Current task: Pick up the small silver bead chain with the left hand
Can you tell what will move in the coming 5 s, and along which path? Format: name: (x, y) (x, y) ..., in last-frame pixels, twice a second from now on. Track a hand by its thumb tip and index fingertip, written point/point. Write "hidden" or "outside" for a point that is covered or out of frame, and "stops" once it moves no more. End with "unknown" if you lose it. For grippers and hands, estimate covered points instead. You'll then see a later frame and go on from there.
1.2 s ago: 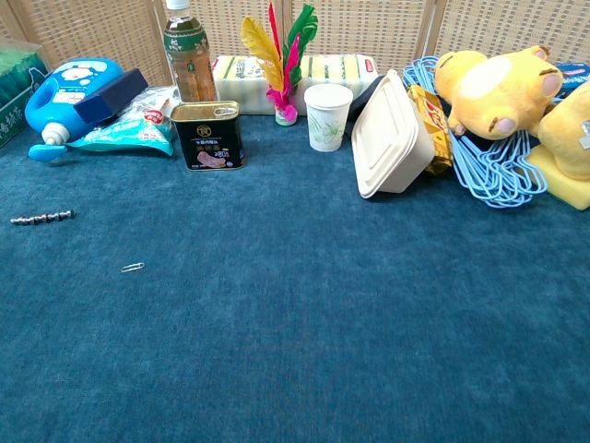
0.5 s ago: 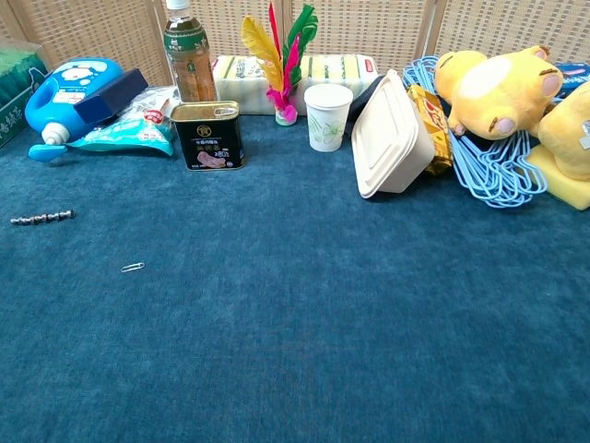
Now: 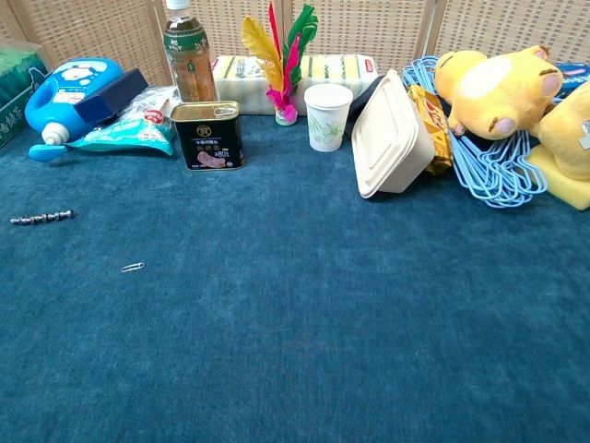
left hand: outside outside outside (0, 216)/(9, 199) (5, 221)/(13, 206) (10, 224)/(17, 209) (17, 225)/(22, 209) (18, 226)/(23, 211) (18, 227)/(21, 215) (18, 226)/(20, 216) (15, 219)/(16, 212)

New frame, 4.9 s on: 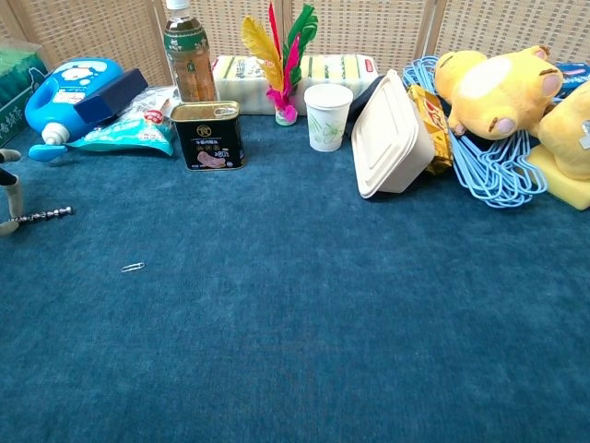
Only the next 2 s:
small silver bead chain: (41, 216) (39, 204) (19, 175) (43, 178) (53, 213)
left hand: (17, 223)/(18, 216) (9, 203)/(10, 196) (0, 168)/(0, 159) (20, 166)/(22, 158) (34, 199)/(38, 193)

